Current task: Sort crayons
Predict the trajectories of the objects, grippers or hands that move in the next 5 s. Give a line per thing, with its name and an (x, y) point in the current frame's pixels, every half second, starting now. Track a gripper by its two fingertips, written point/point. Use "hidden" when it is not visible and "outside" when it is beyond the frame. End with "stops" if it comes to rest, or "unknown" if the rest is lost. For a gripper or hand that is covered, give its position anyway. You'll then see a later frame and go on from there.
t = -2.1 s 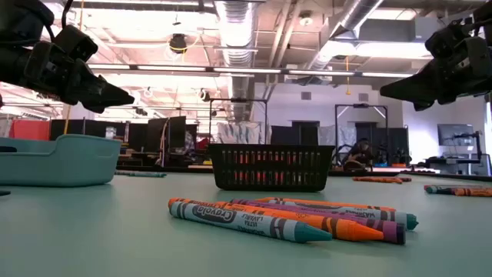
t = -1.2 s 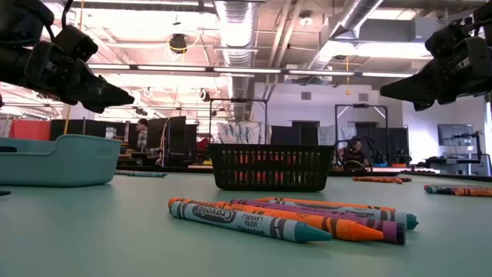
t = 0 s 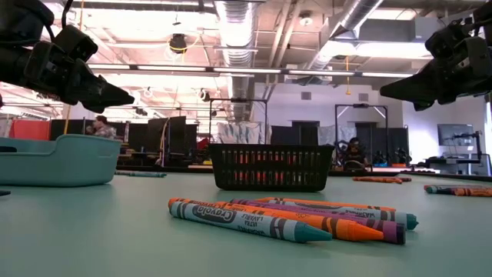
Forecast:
robot's right gripper: (381, 95)/(380, 95) (381, 95)/(380, 95) (381, 95)/(381, 95) (381, 95)/(381, 95) (380, 94)/(380, 95) (378, 77)/(378, 77) (374, 44)/(374, 44) (486, 96)/(486, 96) outside outside outside

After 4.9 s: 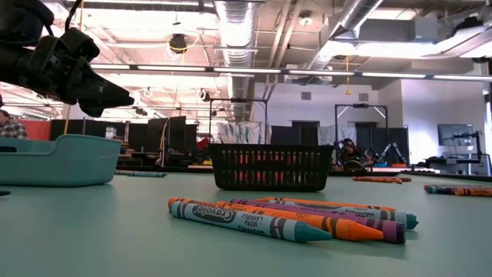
teal crayon: hidden hidden hidden (440, 112) (260, 18) (137, 43) (80, 78) (94, 109) hidden hidden hidden
robot's right gripper: outside outside outside (447, 123)/(447, 123) (246, 21)/(246, 21) (125, 36)/(125, 36) (74, 87)/(74, 87) (92, 122)/(98, 122) (126, 102)/(135, 104) (318, 16)/(309, 34) outside

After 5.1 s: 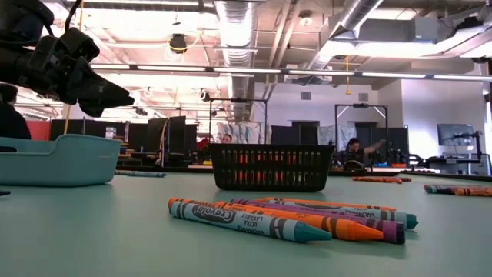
orange crayon: (463, 187) (463, 187) (463, 187) (463, 187) (463, 187) (471, 181) (413, 165) (338, 148) (263, 131) hidden hidden
teal crayon: (452, 188) (452, 188) (452, 188) (452, 188) (452, 188) (442, 187) (436, 186) (432, 185) (427, 185) stops
purple crayon: (450, 187) (450, 187) (450, 187) (450, 187) (450, 187) (432, 186) (424, 185) (420, 184) (416, 183) stops
robot's right gripper: outside outside outside outside outside outside (438, 137)/(437, 137) (312, 126)/(312, 126) (276, 143)/(277, 143) (273, 139)/(275, 138) (316, 119)/(317, 120)

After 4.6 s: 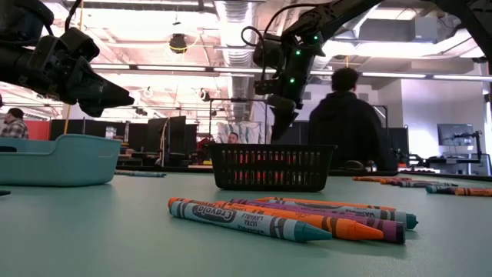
orange crayon: (373, 179) (373, 179) (373, 179) (372, 179) (372, 179) (363, 178) (321, 149) (287, 135) (268, 140) (262, 144) hidden
robot's right gripper: (276, 138)/(278, 137) (327, 117)/(327, 118) (364, 158)/(366, 157) (361, 176)/(363, 175) (358, 183)/(359, 182) (349, 177)/(349, 177) (302, 147)/(302, 147) (257, 104)/(257, 104) (253, 133)/(253, 133) (252, 138)/(254, 137) (229, 117)/(236, 118)

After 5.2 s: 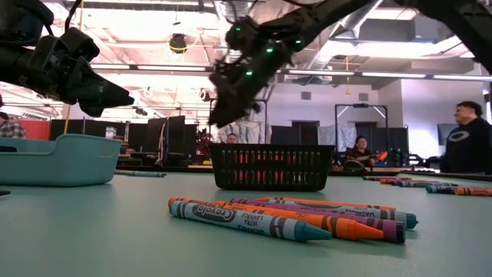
teal crayon: (146, 175) (146, 175) (146, 175) (143, 175) (143, 175) (145, 174) (157, 159) (163, 152) (141, 125) (83, 92) (41, 91)
robot's right gripper: (203, 123)/(211, 125) (168, 152)/(176, 154) (148, 156)/(155, 156) (147, 175)/(154, 173) (152, 179)/(156, 177) (156, 179)/(157, 179) (162, 154)/(162, 154) (172, 151)/(172, 151) (164, 125)/(164, 125) (76, 76)/(77, 76) (58, 99)/(59, 99)

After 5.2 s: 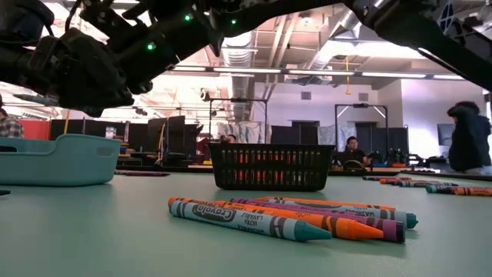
robot's right gripper: (67, 102)/(69, 102) (81, 109)/(86, 108) (161, 66)/(162, 69) (145, 135)/(149, 138) (151, 152)/(156, 152) (155, 169)/(160, 169) (149, 171)/(153, 170) (154, 151)/(155, 149) (132, 159)/(136, 149) (134, 171)/(137, 163) (132, 175)/(138, 172)

